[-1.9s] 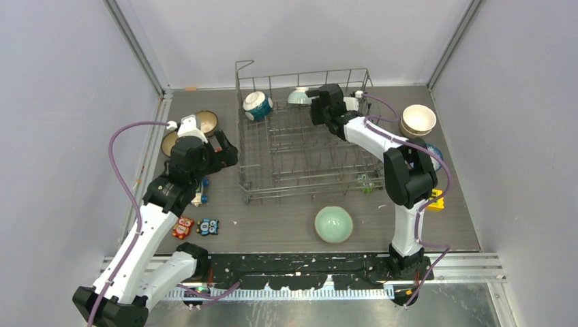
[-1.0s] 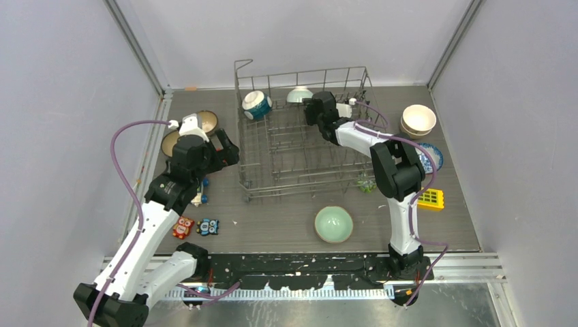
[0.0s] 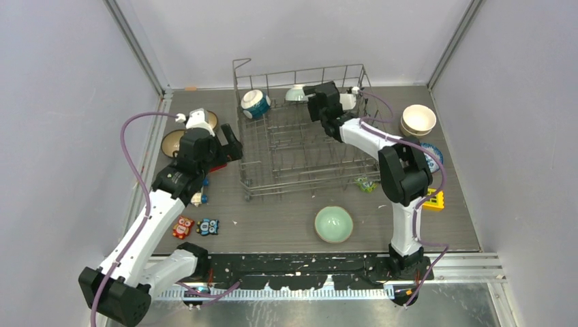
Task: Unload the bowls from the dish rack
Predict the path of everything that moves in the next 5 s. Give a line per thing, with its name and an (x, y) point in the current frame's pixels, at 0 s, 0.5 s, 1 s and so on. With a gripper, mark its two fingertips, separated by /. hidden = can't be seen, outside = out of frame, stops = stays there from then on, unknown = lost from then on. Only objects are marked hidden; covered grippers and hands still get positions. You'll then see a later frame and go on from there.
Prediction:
pale green bowl: (298, 93) (298, 93) (299, 94) (301, 96) (302, 97) (303, 98) (305, 98) (308, 98) (308, 93) (306, 83) (304, 66)
robot's left gripper: (214, 152)/(240, 144) (226, 144)/(248, 141) (240, 146)/(244, 146) stops
robot's right gripper: (305, 89)/(310, 105) (306, 79)/(313, 96) (305, 80)/(311, 97) (300, 92)/(307, 108) (302, 94)/(308, 109) (304, 96)/(307, 106) (307, 95)/(308, 101) (310, 92)/(310, 93) (307, 85)/(307, 86) (307, 80)/(307, 80) (302, 46)/(302, 46)

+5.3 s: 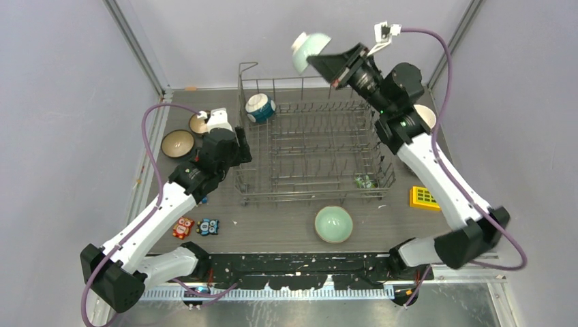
pale green bowl: (310, 52) (309, 145) (288, 199) (280, 229) (278, 238) (282, 235) stops
robot's left gripper: (228, 149)/(247, 146) (213, 138)/(244, 133) (182, 155)/(214, 149) (184, 164)/(216, 159) (188, 169)/(220, 165) (189, 171)/(220, 167) (190, 172)/(221, 167) (190, 172)/(221, 167) (193, 163)/(225, 160) (205, 152)/(235, 149) (215, 144)/(245, 142)
robot's right gripper: (308, 58)/(308, 58) (339, 153)/(340, 153) (278, 230)/(278, 230) (285, 256)/(285, 256) (280, 256)/(280, 255) (286, 253)/(286, 253) (286, 258)/(285, 248) (276, 268)/(276, 243) (288, 146)/(309, 129) (272, 86)/(287, 95) (270, 82)/(282, 98)

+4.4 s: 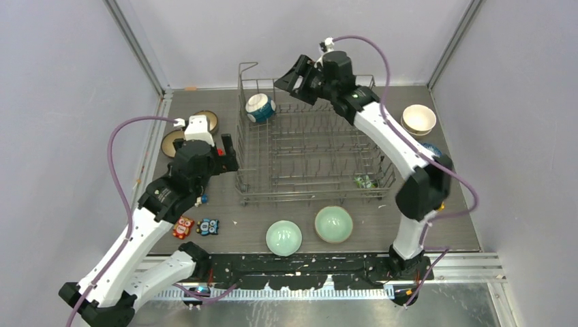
robot's left gripper: (203, 154)/(234, 151) (215, 145)/(245, 143) (213, 146)/(243, 143) (212, 150)/(242, 147) (213, 152)/(242, 149) (217, 153)/(244, 150) (223, 155)/(247, 153) (225, 154)/(247, 152) (224, 148)/(248, 147) (225, 139)/(251, 137) (229, 131)/(244, 129)
robot's right gripper: (274, 86)/(289, 94) (267, 81)/(280, 96) (262, 91)/(274, 107) (260, 103)/(275, 121) (260, 106)/(275, 123) (255, 103)/(270, 120) (256, 104)/(269, 118) (256, 109)/(266, 118) (277, 70)/(295, 81) (270, 78)/(288, 85) (264, 88)/(282, 94)

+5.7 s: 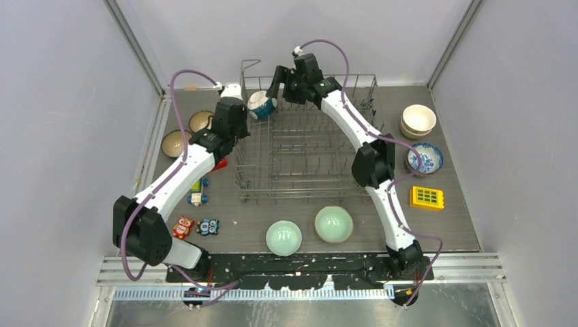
robot's right gripper: (266, 96)/(285, 100) (256, 106)/(276, 114) (258, 101)/(275, 116) (259, 102)/(276, 119) (259, 104)/(275, 121) (259, 103)/(276, 120) (261, 108)/(276, 119) (261, 108)/(273, 116) (259, 106)/(269, 112) (259, 97)/(266, 103) (254, 96)/(258, 100)

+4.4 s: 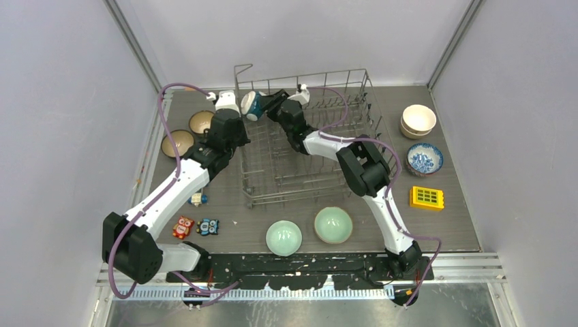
teal and white bowl: (254, 105) (251, 104) (251, 105) (255, 100) (289, 111) (332, 126) (375, 142) (378, 172) (380, 204) (380, 224) (377, 224)
robot's left gripper: (242, 130)/(244, 130) (242, 130)/(244, 130) (242, 130)/(244, 130) (242, 130)/(244, 130) (242, 130)/(244, 130) (237, 135)/(247, 134) (220, 138)/(249, 135) (206, 144)/(236, 140) (203, 155)/(233, 150) (204, 159)/(233, 154) (205, 162)/(234, 157)
robot's right gripper: (260, 98)/(267, 103) (254, 95)/(259, 99) (252, 98)/(252, 98) (259, 94)/(259, 94) (276, 57)/(276, 57) (301, 74)/(301, 74) (366, 140)/(367, 139) (377, 189)/(377, 189) (369, 206)/(369, 206) (367, 213)/(368, 213) (357, 214)/(368, 217)

